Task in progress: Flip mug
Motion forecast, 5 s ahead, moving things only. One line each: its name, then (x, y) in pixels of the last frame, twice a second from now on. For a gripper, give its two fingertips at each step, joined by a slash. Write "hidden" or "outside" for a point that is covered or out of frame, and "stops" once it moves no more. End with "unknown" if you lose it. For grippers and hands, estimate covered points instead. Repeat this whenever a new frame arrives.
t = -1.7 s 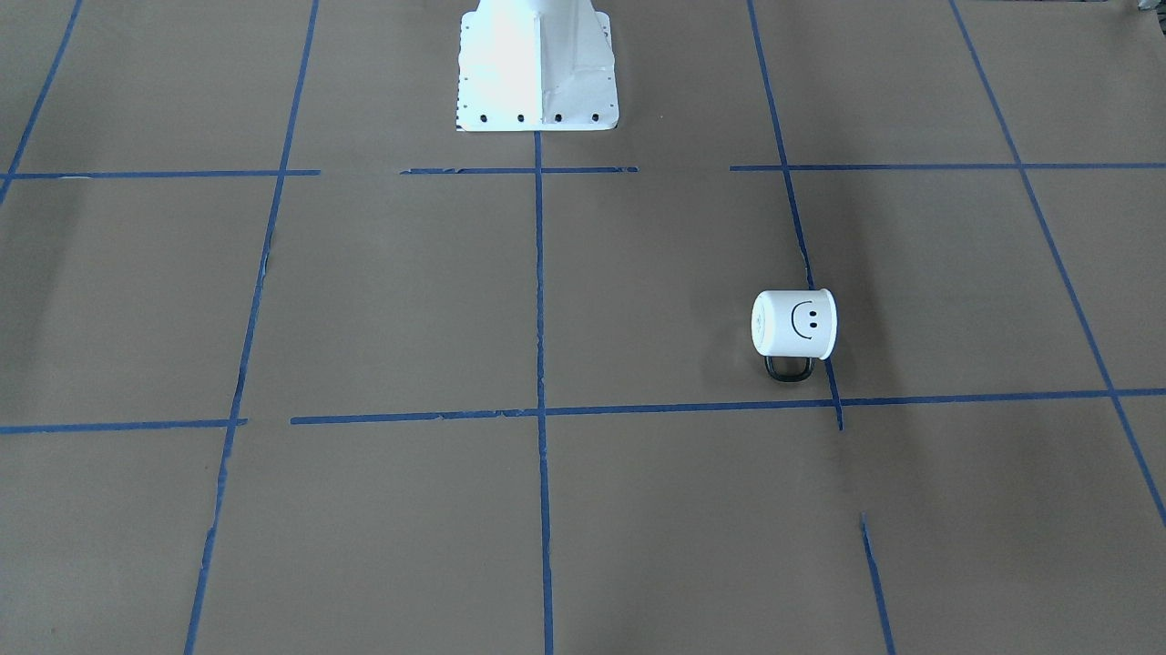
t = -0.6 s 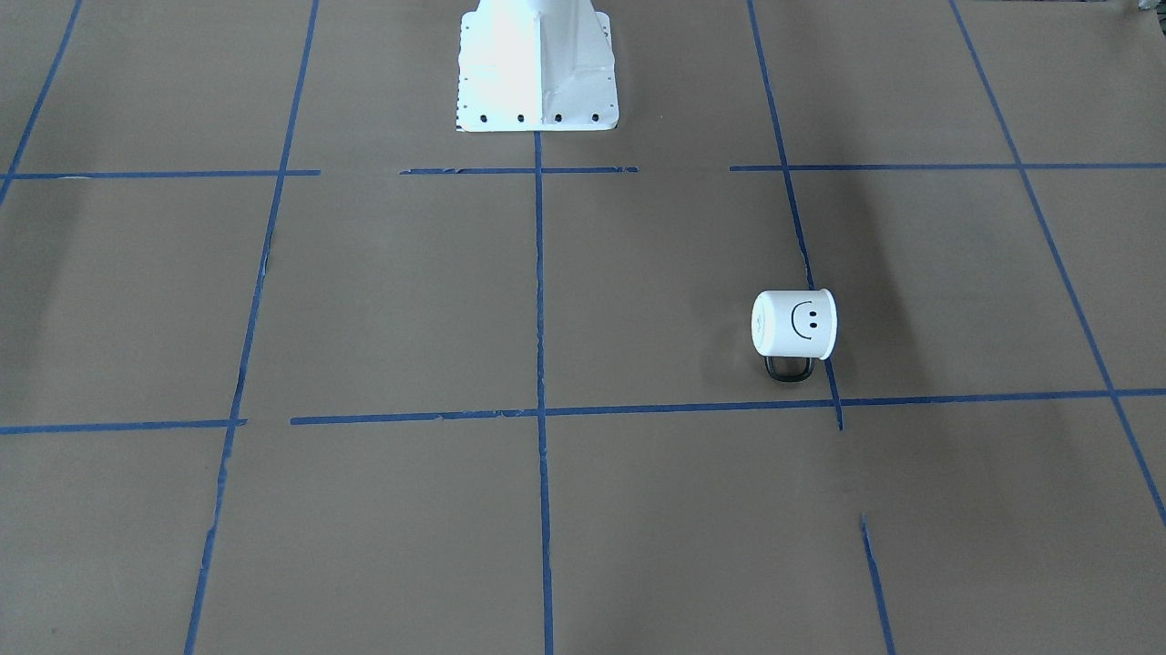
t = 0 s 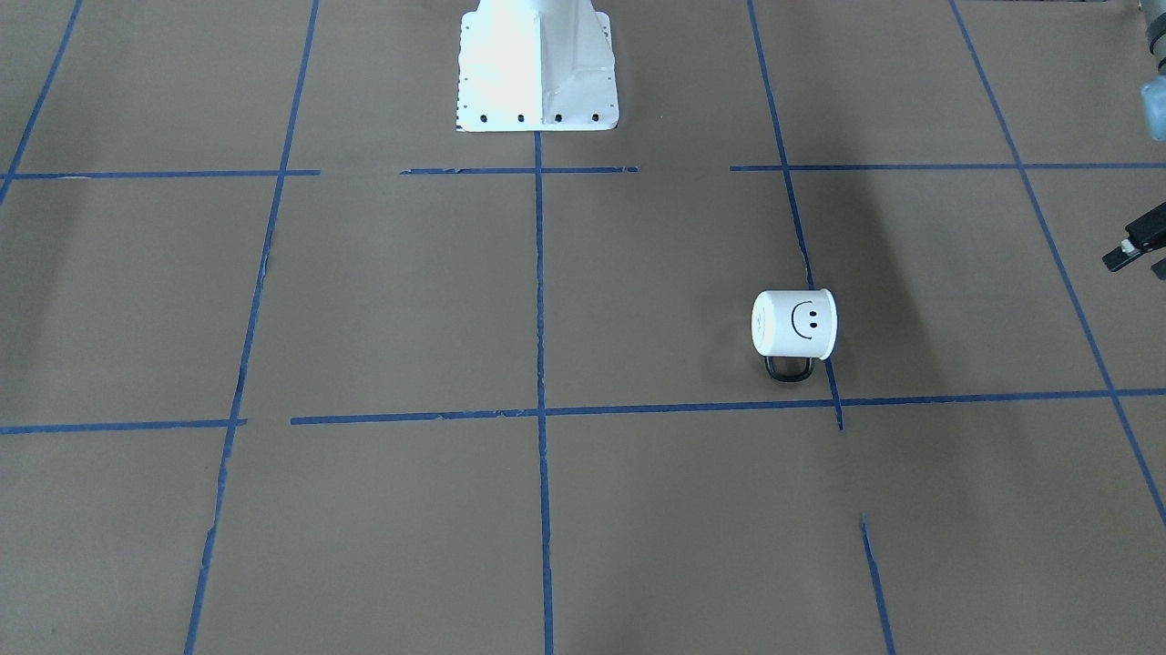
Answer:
white smiley mug with black handle: (794, 327) (794, 327) (794, 327) (794, 327) (794, 327) (794, 327) (779, 324) (752, 319) (725, 313) (643, 325) (561, 337)
robot's left gripper: (1158, 273)/(1112, 265) (1062, 288)/(1027, 279) (981, 302)/(956, 289) (866, 320)/(854, 305) (838, 323)/(828, 305) (812, 327)/(803, 309) (792, 318)/(790, 313) (780, 295)/(780, 293) (725, 305)/(724, 303) (598, 360)/(595, 360) (517, 353)/(513, 354)

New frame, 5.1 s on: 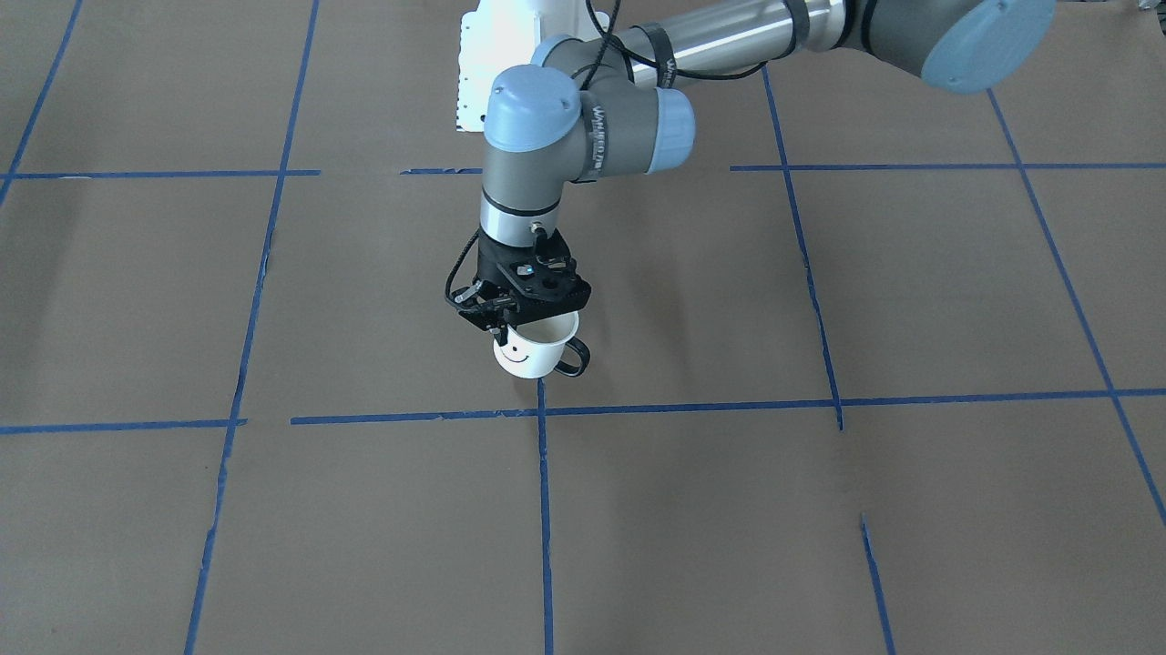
white smiley mug with black handle: (537, 340) (542, 329) (545, 320) stops
robot's left gripper: (508, 343)/(503, 344) (509, 337)/(505, 339) (515, 331)/(511, 333) (520, 329)/(514, 331) (534, 319)/(494, 331) (560, 298)/(488, 314) (735, 279)/(652, 285) (1079, 307)/(973, 300) outside outside outside

